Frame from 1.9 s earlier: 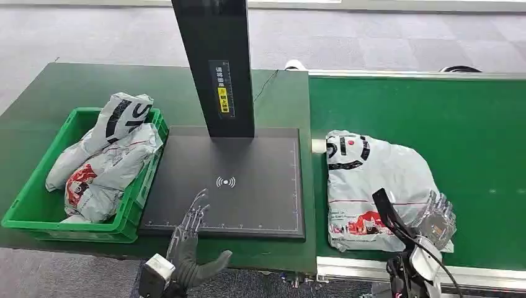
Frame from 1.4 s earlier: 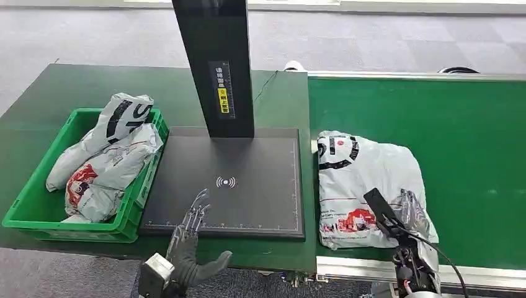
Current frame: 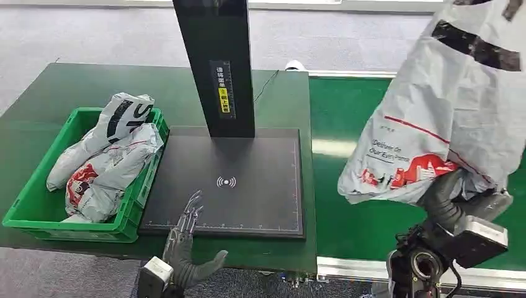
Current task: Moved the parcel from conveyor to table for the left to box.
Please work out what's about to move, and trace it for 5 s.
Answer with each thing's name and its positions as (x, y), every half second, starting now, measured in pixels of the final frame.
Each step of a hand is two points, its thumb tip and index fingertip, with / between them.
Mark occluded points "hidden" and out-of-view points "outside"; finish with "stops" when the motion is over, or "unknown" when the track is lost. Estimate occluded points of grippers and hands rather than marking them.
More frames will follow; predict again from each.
white plastic parcel with red and black print: (448, 109) (344, 144) (241, 179) (237, 183) (239, 183) (242, 188) (244, 193) stops
left robot hand: (224, 253)/(200, 192) (227, 251)/(203, 190) (229, 249)/(207, 189) (231, 246)/(209, 189) (108, 211)/(76, 207) (88, 206)/(55, 203) (85, 201)/(52, 196) (144, 193)/(83, 165) (225, 210)/(191, 157) (245, 218)/(226, 160) (246, 219)/(236, 165)
right robot hand: (459, 171)/(481, 177) (369, 174)/(387, 170) (280, 177)/(293, 162) (270, 181)/(276, 173) (275, 188)/(284, 171) (291, 180)/(315, 151) (308, 169)/(353, 125) (352, 164)/(427, 119) (364, 166)/(440, 120) (360, 164)/(431, 118) (349, 163)/(410, 117)

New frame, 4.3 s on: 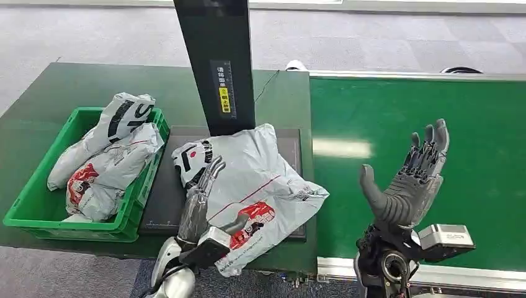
white plastic parcel with red and black print: (244, 194) (244, 194) (246, 192) (249, 190) (248, 189) (199, 173) (85, 160) (36, 150) (51, 149) (78, 151) (86, 155)
left robot hand: (245, 216)/(220, 157) (246, 221)/(233, 165) (248, 216)/(239, 166) (248, 211)/(244, 171) (225, 194)/(215, 179) (168, 187)/(150, 173) (44, 202)/(35, 180) (12, 178)/(5, 162) (39, 166)/(20, 145) (73, 159)/(40, 131) (70, 158)/(21, 152)
right robot hand: (366, 165)/(441, 120) (352, 161)/(417, 115) (344, 165)/(401, 121) (337, 167)/(388, 125) (337, 169)/(385, 129) (337, 170)/(385, 133) (344, 176)/(392, 141) (347, 179)/(398, 145) stops

